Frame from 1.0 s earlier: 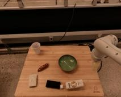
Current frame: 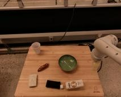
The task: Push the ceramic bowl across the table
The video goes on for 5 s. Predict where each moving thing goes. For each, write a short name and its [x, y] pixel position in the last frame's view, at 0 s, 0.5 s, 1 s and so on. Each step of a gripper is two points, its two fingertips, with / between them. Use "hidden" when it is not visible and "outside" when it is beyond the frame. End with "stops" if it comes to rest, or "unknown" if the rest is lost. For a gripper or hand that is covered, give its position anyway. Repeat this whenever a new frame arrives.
robot's right gripper: [93, 70]/[90, 57] [93, 70]/[90, 57] [87, 71]/[83, 57] [85, 71]/[81, 58] [83, 70]/[80, 58] [81, 67]/[79, 62] [79, 65]/[79, 64] [78, 65]/[78, 64] [74, 65]/[73, 64] [72, 65]/[71, 64] [68, 65]/[68, 65]

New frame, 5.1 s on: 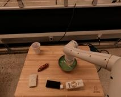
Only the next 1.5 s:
robot's right gripper: [69, 66]/[68, 65] [66, 67]/[66, 66] [65, 67]/[64, 66] [62, 67]/[61, 67]

